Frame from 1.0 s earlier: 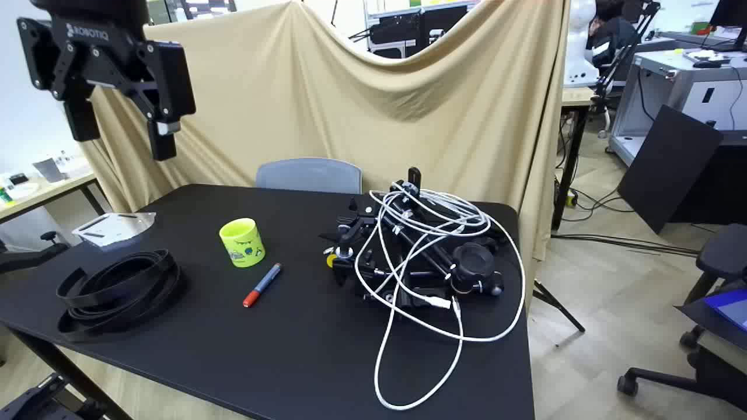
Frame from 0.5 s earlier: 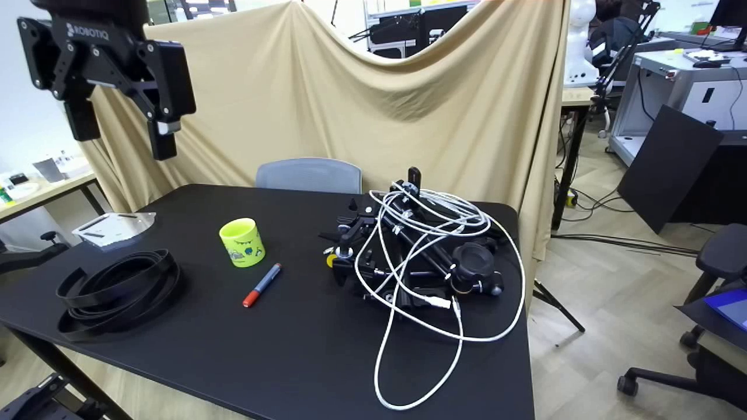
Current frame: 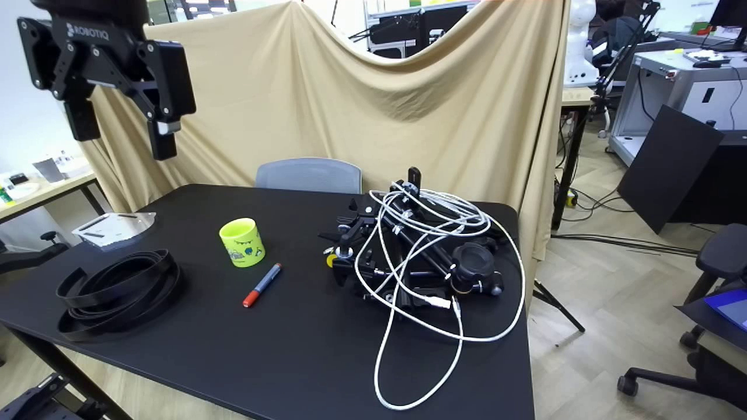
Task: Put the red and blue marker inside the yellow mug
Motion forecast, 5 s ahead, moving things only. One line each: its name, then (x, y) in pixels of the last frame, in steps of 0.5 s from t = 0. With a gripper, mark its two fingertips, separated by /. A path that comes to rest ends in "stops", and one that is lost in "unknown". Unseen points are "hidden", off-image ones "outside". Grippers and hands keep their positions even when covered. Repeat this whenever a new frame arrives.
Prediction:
gripper: (165, 157)/(94, 140) (204, 181)/(141, 173) (231, 224)/(182, 221) (229, 249)/(183, 245) (249, 227)/(207, 229) (257, 253)/(221, 252) (261, 283)/(226, 280) (261, 294)/(227, 290) (262, 297)/(238, 293) (257, 296)/(250, 295) (263, 295)/(256, 294)

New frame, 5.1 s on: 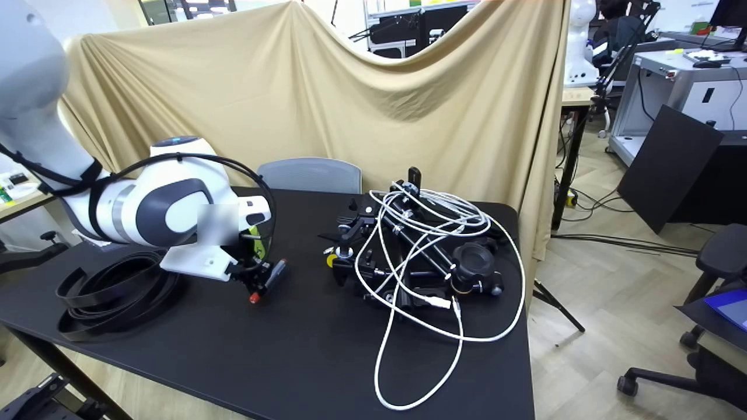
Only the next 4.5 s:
red and blue marker: (268, 281) (249, 261) (235, 239) (221, 217) (217, 220) (214, 224) (210, 228) (218, 229) (227, 231) (233, 232)
gripper: (263, 293)/(256, 292) (246, 272)/(238, 271) (230, 238)/(221, 239) (221, 220)/(211, 221) (210, 220)/(201, 220) (207, 224)/(198, 223) (206, 228)/(197, 227) (213, 226)/(204, 226) (222, 227)/(213, 227) (232, 227)/(212, 228)

